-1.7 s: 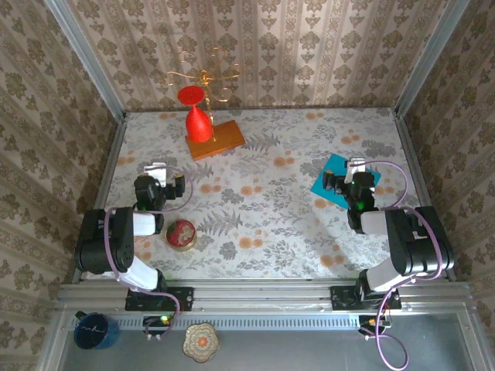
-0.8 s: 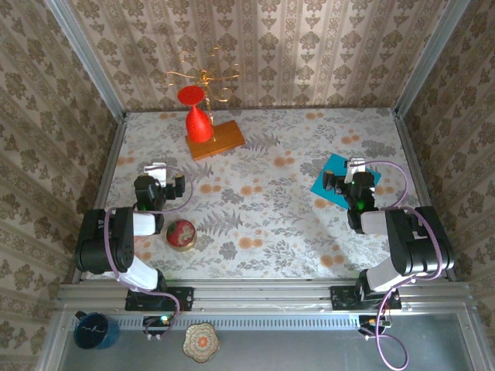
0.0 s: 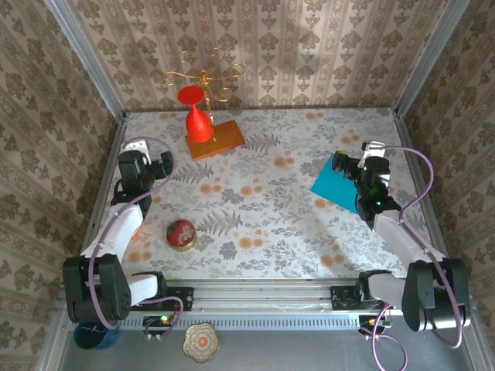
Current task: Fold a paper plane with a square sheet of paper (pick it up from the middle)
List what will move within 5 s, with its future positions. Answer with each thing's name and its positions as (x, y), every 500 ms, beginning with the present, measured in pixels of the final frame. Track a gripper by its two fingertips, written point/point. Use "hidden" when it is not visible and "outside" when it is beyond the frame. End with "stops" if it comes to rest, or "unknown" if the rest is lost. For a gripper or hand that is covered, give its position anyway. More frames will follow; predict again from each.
blue paper sheet: (346, 184) (346, 184) (346, 184) (346, 184) (314, 194) (281, 209) (278, 211) (278, 210) (275, 209) (267, 204) (262, 186)
robot's left gripper: (139, 160)/(167, 154) (173, 174)/(197, 168) (216, 189)/(239, 187) (239, 183)/(262, 183) (242, 183)/(264, 181) (242, 194)/(260, 189) (259, 204)/(276, 199) (259, 209)/(277, 203) (258, 208)/(277, 201) (258, 208)/(268, 205) (253, 174)/(258, 171)
robot's right gripper: (343, 152)/(371, 158) (332, 159)/(356, 171) (330, 165)/(348, 178) (334, 169)/(352, 181) (302, 183)/(321, 191) (272, 195)/(286, 202) (291, 200)/(303, 205) (292, 205)/(304, 209) (286, 204)/(295, 209) (281, 204)/(287, 208) (283, 175)/(293, 185)

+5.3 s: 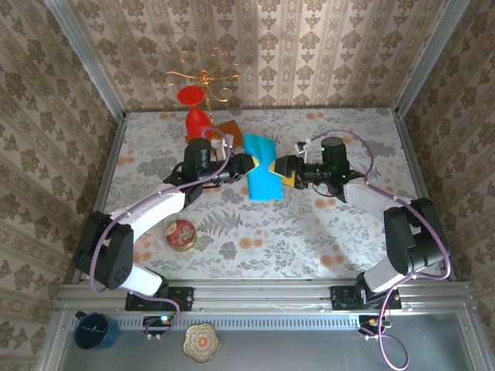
blue paper sheet: (263, 168) (262, 171) (260, 175) (291, 162) (280, 199) (270, 205) stops
robot's left gripper: (255, 166)/(258, 163) (249, 173)/(253, 169) (247, 176)/(252, 171) (214, 184)/(232, 173) (216, 192)/(235, 181) (236, 205)/(254, 198) (253, 201)/(269, 198) (257, 204)/(268, 202) (257, 207)/(266, 205) stops
robot's right gripper: (270, 168)/(279, 176) (271, 164)/(275, 168) (274, 170)/(274, 170) (302, 157)/(302, 157) (273, 182)/(273, 182) (279, 197)/(279, 197) (279, 199)/(279, 199) (280, 200)/(280, 200) (292, 189)/(298, 193) (296, 194)/(301, 198) (296, 195)/(301, 199)

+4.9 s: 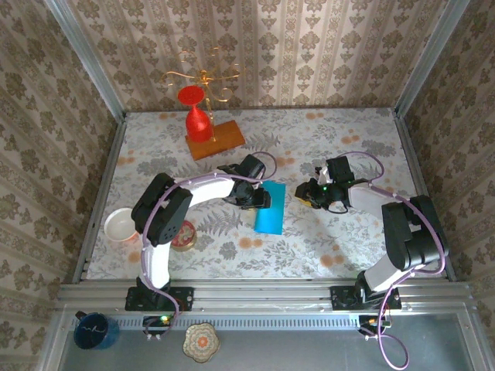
robot's left gripper: (257, 207)/(267, 207) (257, 208)/(267, 208) (256, 208)/(267, 208) (256, 209)/(267, 208) (256, 207)/(267, 206) (257, 194)/(265, 193) (268, 207)/(271, 206) (262, 211)/(264, 211) (245, 208)/(247, 207) (261, 203)/(263, 202) (243, 196)/(245, 195)
robot's right gripper: (296, 195)/(301, 199) (291, 201)/(295, 204) (281, 208)/(284, 209) (279, 211)/(281, 212) stops

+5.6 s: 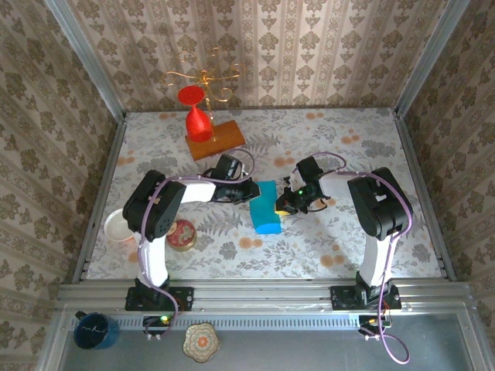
robot's left gripper: (258, 194)/(259, 193) (247, 188)/(249, 187) (255, 184)/(257, 184) (251, 184)/(253, 183) (250, 182)/(251, 181) (267, 193)/(269, 192) (266, 206)/(267, 206) (256, 215)/(257, 215) (256, 210)/(258, 210) (256, 224)/(258, 223) (254, 217)/(255, 217)

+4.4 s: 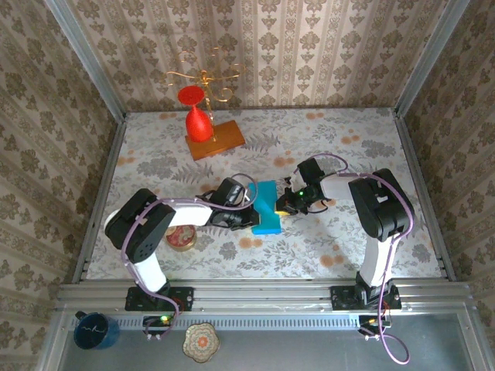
blue paper sheet: (265, 207) (265, 207) (265, 207) (265, 207) (270, 204) stops
robot's left gripper: (257, 223)/(259, 222) (248, 222)/(249, 222) (257, 229)/(259, 228) (244, 239)/(247, 238) (238, 203)/(247, 199) (261, 195)/(270, 193) (264, 201)/(272, 199) (262, 201)/(270, 198) (262, 202)/(269, 198) (261, 202)/(269, 199) (260, 195)/(266, 192)
robot's right gripper: (278, 213)/(279, 214) (278, 213)/(279, 213) (278, 213)/(279, 213) (278, 211)/(278, 211) (283, 191)/(290, 194) (288, 196)/(297, 202) (292, 205)/(301, 212) (287, 213)/(294, 220) (282, 212)/(287, 217) stops

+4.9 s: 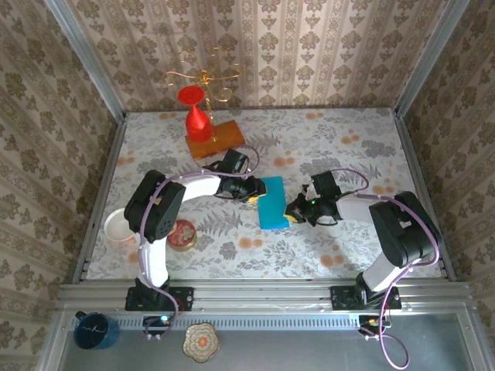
robot's left gripper: (259, 196)/(265, 193) (260, 197)/(267, 194) (260, 197)/(267, 194) (260, 197)/(266, 194) (260, 197)/(266, 194) (260, 197)/(266, 194) (261, 197)/(265, 195) (261, 197)/(265, 195) (261, 197)/(265, 196) (256, 193)/(261, 190) (246, 190)/(252, 187)
robot's right gripper: (285, 214)/(285, 214) (285, 217)/(287, 219) (286, 219)/(286, 220) (271, 210)/(271, 210) (270, 208)/(271, 208) (267, 207)/(267, 207) (266, 206)/(267, 207) (266, 206)/(266, 206) (266, 207)/(267, 207) (266, 206)/(267, 207) (261, 201)/(267, 206)

